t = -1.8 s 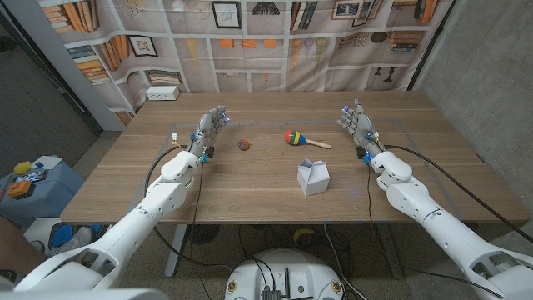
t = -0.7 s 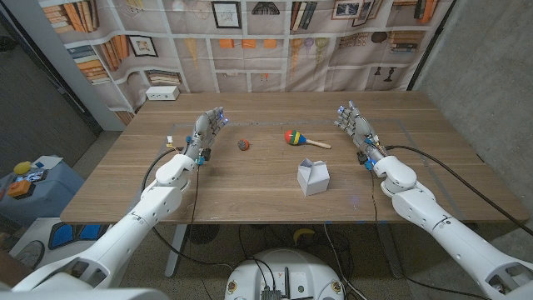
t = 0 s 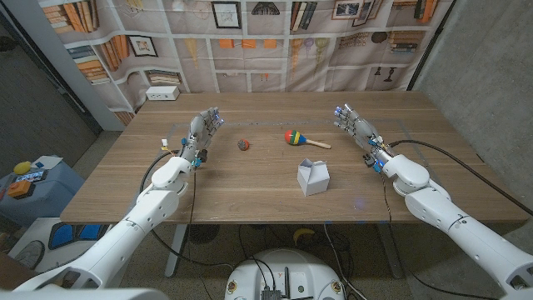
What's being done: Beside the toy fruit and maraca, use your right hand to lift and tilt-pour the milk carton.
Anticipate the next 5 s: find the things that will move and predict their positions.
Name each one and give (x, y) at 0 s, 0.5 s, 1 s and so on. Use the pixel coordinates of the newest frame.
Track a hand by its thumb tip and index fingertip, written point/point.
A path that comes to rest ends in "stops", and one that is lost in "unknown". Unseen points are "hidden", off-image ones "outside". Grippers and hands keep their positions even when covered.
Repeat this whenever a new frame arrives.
left hand: (212, 116)/(217, 107) (210, 117)/(216, 109) (209, 118)/(215, 110) (208, 118)/(214, 110) (207, 119)/(214, 112) (207, 122)/(213, 115) (203, 124)/(210, 118) (201, 127)/(208, 120) (199, 127)/(207, 121) stops
right hand: (336, 112)/(346, 105) (335, 115)/(340, 110) (334, 119)/(335, 115) (336, 125)/(336, 118) (340, 143)/(334, 125) (340, 157)/(329, 133) (337, 166)/(324, 139) (334, 176)/(319, 146) (330, 183)/(316, 152) (328, 187)/(313, 156) (326, 187)/(309, 158)

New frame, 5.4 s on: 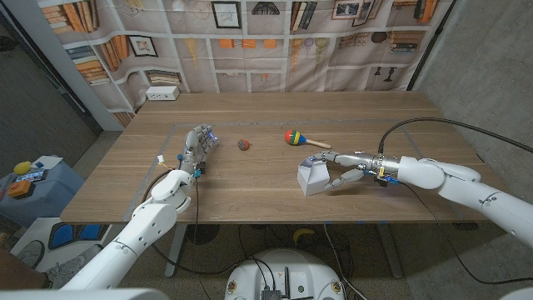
white milk carton: (313, 178) (313, 178) (313, 178) (313, 177) (313, 174) (312, 169) (312, 162) (313, 157) (315, 153) (317, 150) (320, 148)
left hand: (202, 132)/(210, 126) (202, 133)/(211, 128) (203, 134)/(211, 130) (203, 135)/(212, 131) (204, 134)/(213, 130) (205, 131)/(214, 126) (207, 126)/(216, 120) stops
right hand: (325, 187)/(307, 159) (324, 187)/(311, 159) (324, 186)/(312, 159) (325, 185)/(312, 159) (324, 182)/(310, 158) (323, 177)/(310, 153) (322, 169)/(309, 146) (323, 165)/(310, 142) (325, 160)/(312, 138) (328, 156)/(314, 134) (332, 152)/(315, 132)

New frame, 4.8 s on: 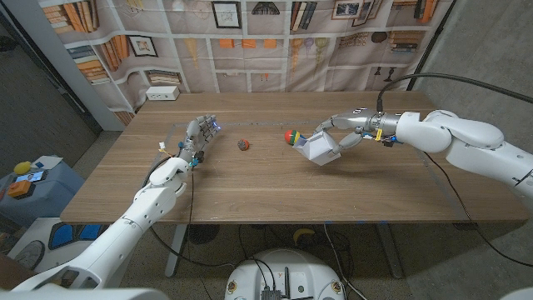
white milk carton: (319, 148) (321, 147) (325, 145) (329, 144) (335, 143) (340, 143) (344, 143) (346, 142) (347, 141) (346, 140) (341, 141)
right hand: (331, 153)/(315, 133) (333, 151)/(316, 131) (336, 148)/(318, 129) (341, 146)/(321, 128) (345, 145)/(324, 127) (349, 144)/(329, 127) (352, 144)/(333, 127) (353, 142)/(335, 127) (355, 142)/(336, 127) (352, 141)/(336, 126) (348, 142)/(331, 126)

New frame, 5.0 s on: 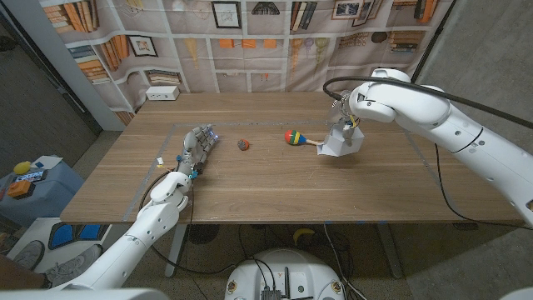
white milk carton: (341, 141) (335, 141) (328, 142) (321, 142) (315, 142) (311, 143) (307, 146) (304, 149) (301, 153) (299, 156) (297, 159)
left hand: (202, 131)/(211, 125) (202, 127)/(210, 121) (202, 123)/(209, 117) (202, 120)/(209, 113) (202, 118)/(209, 111) (202, 117)/(208, 111) (200, 119)/(207, 113) stops
right hand: (348, 142)/(331, 126) (343, 143)/(326, 125) (337, 144)/(321, 124) (330, 145)/(316, 124) (324, 147)/(314, 124) (319, 149)/(314, 125) (316, 153)/(313, 127) (312, 157)/(309, 131) (309, 162)/(307, 136) (307, 165)/(304, 140) (305, 168)/(302, 143)

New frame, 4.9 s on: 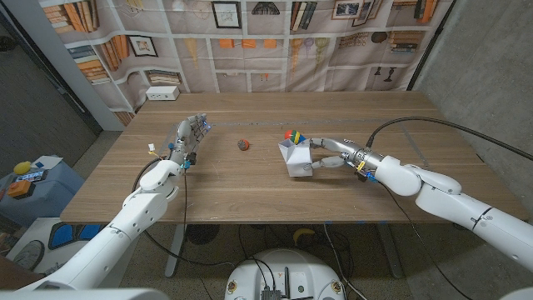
right hand: (305, 167)/(302, 142) (304, 170)/(301, 145) (303, 171)/(299, 147) (302, 173)/(298, 147) (301, 174)/(296, 147) (301, 174)/(295, 145) (301, 170)/(295, 140) (301, 160)/(297, 134) (302, 147)/(300, 127) (304, 134)/(304, 120) (312, 123)/(313, 114)

